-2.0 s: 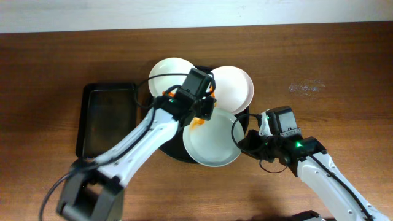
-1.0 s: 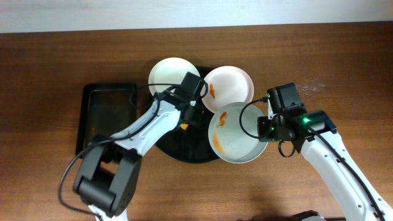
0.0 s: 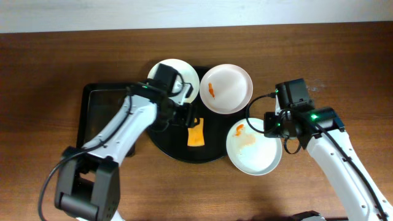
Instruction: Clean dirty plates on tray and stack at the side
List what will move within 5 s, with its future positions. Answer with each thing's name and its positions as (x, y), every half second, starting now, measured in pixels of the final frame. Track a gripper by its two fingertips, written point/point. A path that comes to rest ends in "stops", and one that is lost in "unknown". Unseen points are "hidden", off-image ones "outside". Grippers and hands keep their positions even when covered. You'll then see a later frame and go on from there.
pale grey-green plate: (254, 146) (257, 149) (257, 149) (257, 149) (257, 149) (257, 149) (256, 147) (251, 139) (231, 129) (228, 123) (230, 123)
yellow and green sponge: (196, 132) (196, 133) (195, 128) (168, 110) (155, 104) (196, 115) (196, 115) (196, 115) (178, 107) (186, 132) (185, 133)
robot's left gripper: (182, 121)/(200, 123) (190, 132)/(208, 136) (196, 129)/(196, 129) (169, 119)/(169, 119) (158, 106)/(158, 106) (196, 120)/(196, 120) (196, 118)/(196, 118) (196, 118)/(196, 118) (178, 112)/(178, 112) (177, 128)/(182, 126) (172, 137)/(193, 142)
robot's right gripper: (271, 125)/(275, 125) (275, 127)/(299, 133) (275, 127)/(299, 133) (275, 127)/(299, 133) (275, 127)/(299, 133) (270, 136)/(291, 140) (271, 148)/(287, 150) (275, 150)/(275, 150) (257, 128)/(258, 128) (256, 123)/(256, 123) (257, 123)/(257, 123)

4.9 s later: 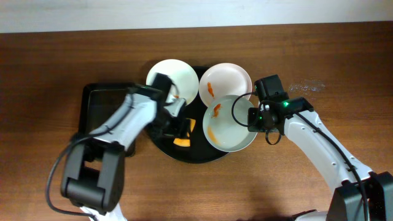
pale grey-green plate: (230, 123) (230, 123) (230, 124) (230, 124) (230, 124) (230, 124) (230, 125) (230, 125) (230, 125) (229, 125) (220, 123)
yellow and green sponge: (185, 133) hidden hidden (180, 130) (172, 133) (171, 132) (169, 131) hidden (165, 131) (167, 130) (172, 125)
robot's left gripper: (171, 136)/(192, 138) (174, 140)/(192, 145) (188, 129)/(189, 129) (177, 143)/(177, 142) (149, 127)/(163, 124) (178, 134)/(186, 136) (148, 123)/(151, 123) (172, 139)/(172, 139) (155, 120)/(174, 123) (154, 129)/(172, 131) (172, 122)/(173, 122)

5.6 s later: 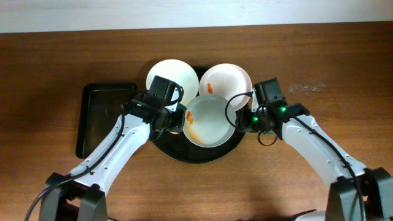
pale grey-green plate: (209, 120) (207, 121) (227, 117) (228, 113) (226, 108) (225, 104) (224, 102) (225, 102) (228, 112) (231, 131) (231, 131)
pale pink plate: (225, 88) (223, 86) (217, 101) (217, 101) hidden (217, 101) (217, 101) (217, 101) (218, 102) stops
yellow and green sponge: (178, 120) (178, 120) (179, 119) (210, 103) (217, 109) (213, 103) (211, 100) (215, 108) (214, 110) (211, 115) (210, 115)
robot's left gripper: (178, 121)/(178, 121) (178, 121)/(178, 121) (180, 119)/(181, 119) (218, 95)/(218, 95) (223, 105)/(223, 105) (213, 100)/(214, 100) (208, 100)/(209, 100) (214, 104)/(215, 104) (215, 115)/(216, 115) (212, 115)/(212, 115) (209, 118)/(210, 118)
robot's right gripper: (236, 123)/(251, 124) (227, 125)/(229, 125) (260, 118)/(260, 118) (265, 115)/(265, 115) (255, 108)/(256, 108) (256, 105)/(257, 105) (255, 103)/(256, 103) (255, 103)/(255, 103) (256, 102)/(257, 102) (252, 113)/(275, 116) (257, 136)/(268, 142)

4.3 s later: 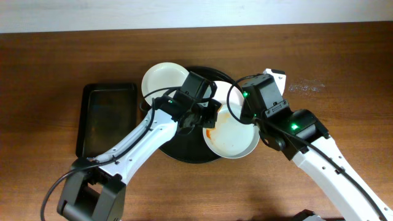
pale grey-green plate: (231, 131) (231, 131) (230, 131) (229, 131) (229, 132) (223, 130) (225, 122) (232, 116) (233, 100) (233, 92) (235, 79)
yellow and green sponge: (212, 115) (211, 115) (210, 115) (210, 115) (211, 114) (195, 110) (192, 110) (206, 116) (221, 126) (219, 113) (210, 100)
robot's left gripper: (213, 117)/(214, 117) (209, 117)/(210, 117) (209, 118)/(210, 118) (209, 118)/(210, 118) (209, 118)/(210, 118) (195, 101)/(196, 101) (195, 116)/(195, 116) (210, 115)/(210, 115) (225, 122)/(225, 122) (209, 104)/(210, 104) (227, 103)/(227, 103)
robot's right gripper: (256, 102)/(257, 102) (256, 126)/(276, 131) (248, 139)/(252, 141) (246, 137)/(251, 139) (249, 137)/(249, 137) (256, 132)/(256, 132) (254, 114)/(254, 114) (255, 115)/(255, 115) (258, 92)/(258, 92) (261, 88)/(262, 88) (258, 80)/(258, 80)

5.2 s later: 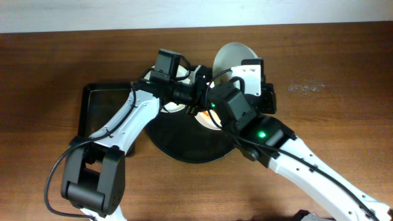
pale grey-green plate: (236, 71) (228, 68) (225, 120) (222, 170) (222, 176) (223, 182) (222, 183) (225, 125) (223, 130) (208, 132) (201, 133)
yellow and green sponge: (208, 98) (218, 79) hidden hidden hidden (196, 126) (192, 142) (194, 126) (198, 107) (184, 112) (177, 117)
robot's left gripper: (227, 104)/(227, 103) (225, 87)/(225, 86) (222, 68)/(222, 68) (233, 93)/(233, 93) (215, 109)/(216, 109) (197, 131)/(198, 131) (192, 146)/(193, 146) (194, 128)/(195, 129) (200, 110)/(201, 110) (177, 115)/(178, 115) (176, 120)/(177, 120)
robot's right gripper: (264, 76)/(264, 76) (251, 80)/(251, 80) (249, 81)/(249, 81) (251, 91)/(251, 91) (246, 143)/(273, 144) (235, 173)/(252, 174) (239, 172)/(246, 174) (256, 121)/(256, 121) (251, 124)/(253, 124) (233, 127)/(252, 125) (219, 133)/(233, 133)

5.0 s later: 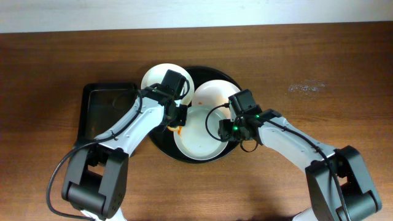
pale grey-green plate: (201, 133) (200, 131) (196, 133) (195, 134) (213, 131) (217, 129) (219, 127) (217, 125) (201, 124) (196, 128) (195, 128)
yellow and green sponge: (177, 117) (176, 121) (174, 121) (180, 123) (195, 125) (213, 133) (213, 132) (201, 130) hidden hidden hidden
robot's left gripper: (176, 120)/(177, 120) (175, 124)/(175, 124) (174, 124)/(174, 125) (182, 126)/(183, 126) (209, 120)/(210, 120) (216, 136)/(216, 136) (216, 135)/(217, 135) (200, 132)/(201, 132) (189, 122)/(190, 122) (178, 129)/(178, 129) (178, 129)/(178, 129)
robot's right gripper: (219, 133)/(233, 133) (212, 134)/(219, 134) (221, 133)/(221, 133) (221, 134)/(221, 134) (242, 124)/(242, 124) (242, 126)/(242, 126) (244, 127)/(244, 127) (241, 129)/(241, 129) (240, 131)/(240, 131) (218, 128)/(239, 128) (219, 132)/(219, 132)

